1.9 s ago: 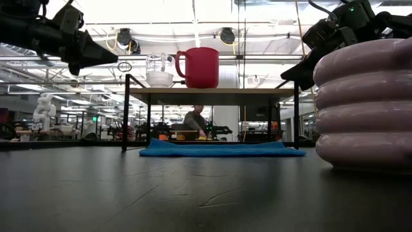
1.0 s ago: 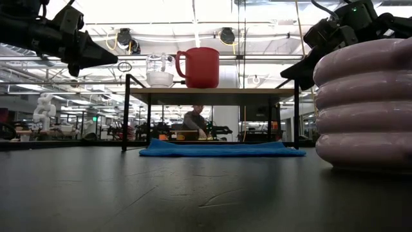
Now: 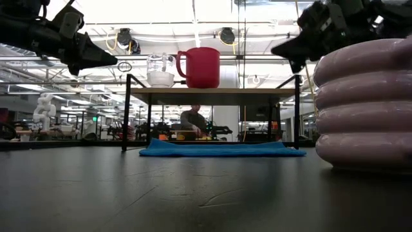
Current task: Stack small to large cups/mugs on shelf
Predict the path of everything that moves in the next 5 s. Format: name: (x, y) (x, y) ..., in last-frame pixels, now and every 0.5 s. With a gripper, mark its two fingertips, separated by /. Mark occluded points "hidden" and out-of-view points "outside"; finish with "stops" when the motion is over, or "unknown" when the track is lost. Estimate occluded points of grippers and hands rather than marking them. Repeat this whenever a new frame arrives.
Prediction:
left gripper: (118, 61)/(116, 63) (117, 62)/(115, 64) (117, 63)/(115, 65) (117, 64)/(115, 66) (116, 66)/(114, 68) (116, 66)/(114, 69) (114, 74)/(112, 76) (114, 78)/(112, 81) stops
right gripper: (271, 50)/(273, 52) (254, 44)/(256, 46) (237, 37)/(239, 39) (220, 30)/(221, 32) (203, 30)/(205, 32) (203, 30)/(205, 32) (201, 32)/(203, 33) (204, 38)/(206, 39) (206, 44)/(209, 44) (204, 45)/(208, 45) (207, 53)/(204, 50)

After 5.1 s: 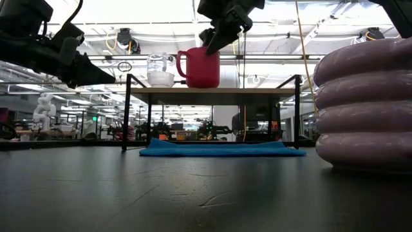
red mug: (200, 67) (199, 68) (198, 69) (206, 62) (215, 54) (215, 63) (214, 62) (212, 66) (208, 68) stops
right gripper: (207, 55)/(203, 51) (204, 56)/(203, 53) (205, 60)/(207, 57) (214, 53)/(214, 51) (224, 44)/(223, 41) (227, 55)/(226, 52) (226, 53)/(225, 50) (223, 58)/(222, 55) (217, 60)/(217, 57) (215, 57)/(215, 54) (215, 52)/(214, 50)

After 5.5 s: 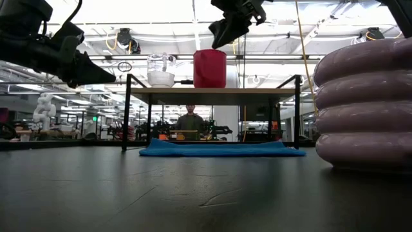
left gripper: (116, 77)/(114, 80) (117, 76)/(115, 78) (117, 74)/(115, 77) (118, 71)/(116, 73) (118, 69)/(116, 72) (118, 68)/(117, 71) (118, 67)/(116, 70) (117, 65)/(115, 69) (110, 56)/(109, 59) (102, 45)/(101, 48) (102, 47)/(101, 50)
right gripper: (214, 48)/(213, 46) (222, 30)/(222, 30) (229, 12)/(232, 13) (250, 35)/(253, 36) (276, 45)/(281, 47) (306, 55)/(311, 56) (326, 63)/(332, 64) (339, 66)/(345, 68) (352, 64)/(359, 65) (366, 59)/(373, 61) (378, 57)/(385, 59)

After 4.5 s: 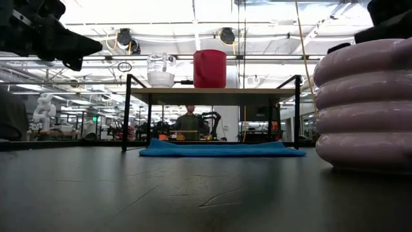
left gripper: (102, 45)/(101, 48) (102, 47)/(101, 50) (105, 48)/(104, 51) (103, 51)/(101, 54) (99, 55)/(97, 57) (95, 58)/(93, 61) stops
right gripper: (366, 59)/(373, 61) (378, 57)/(385, 59) (386, 52)/(394, 53) (388, 54)/(396, 55) (388, 59)/(396, 60) (388, 64)/(396, 65) (385, 50)/(401, 49) outside outside outside outside

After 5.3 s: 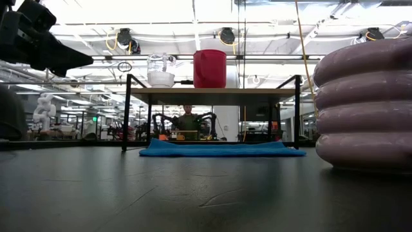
right gripper: outside (398, 24)/(411, 16) (392, 20)/(411, 11) (376, 32)/(406, 23) (344, 53)/(371, 45) (325, 59)/(346, 51) (332, 64)/(353, 57) (336, 69)/(357, 63) (335, 70)/(354, 65) (341, 73)/(352, 69) (339, 71)/(355, 67)

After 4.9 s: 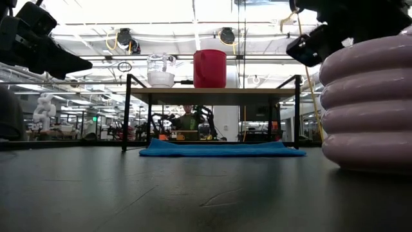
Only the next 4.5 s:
pink ribbed mug: (376, 103) (376, 103) (376, 103) (377, 103) (377, 92) (373, 64) (370, 39) (374, 36) (369, 50) (370, 59)
right gripper: (341, 71)/(355, 67) (333, 70)/(352, 65) (329, 70)/(350, 65) (329, 72)/(346, 67) (333, 64)/(343, 60) (335, 40)/(344, 36) (336, 18)/(344, 14) (347, 19)/(354, 15) (351, 33)/(357, 30) (355, 41)/(362, 37)

